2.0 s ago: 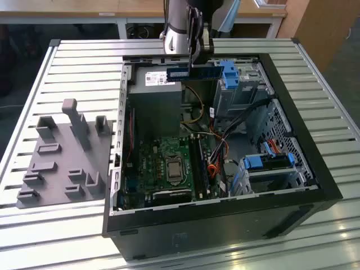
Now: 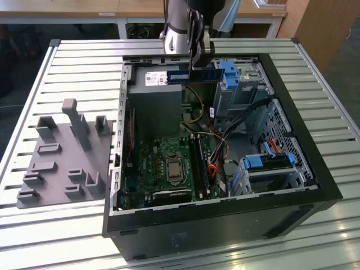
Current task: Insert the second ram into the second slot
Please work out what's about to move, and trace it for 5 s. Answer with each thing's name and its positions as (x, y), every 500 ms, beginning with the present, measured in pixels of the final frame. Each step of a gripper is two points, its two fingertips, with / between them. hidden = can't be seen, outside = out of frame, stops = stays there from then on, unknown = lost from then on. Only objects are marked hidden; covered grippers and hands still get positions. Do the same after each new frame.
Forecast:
blue RAM stick: (195, 76) (195, 77) (196, 78) (196, 79) (196, 81) (196, 82) (196, 84) (197, 85) (197, 86) (198, 88) (198, 91)
black robot gripper: (195, 78)/(195, 75) (195, 79)/(195, 76) (196, 80)/(196, 77) (196, 82)/(196, 78) (196, 83)/(196, 79) (196, 84)/(196, 81) (197, 86)/(197, 83) (197, 87)/(197, 84) (197, 89)/(197, 85) (198, 90)/(198, 87) (198, 93)/(198, 89)

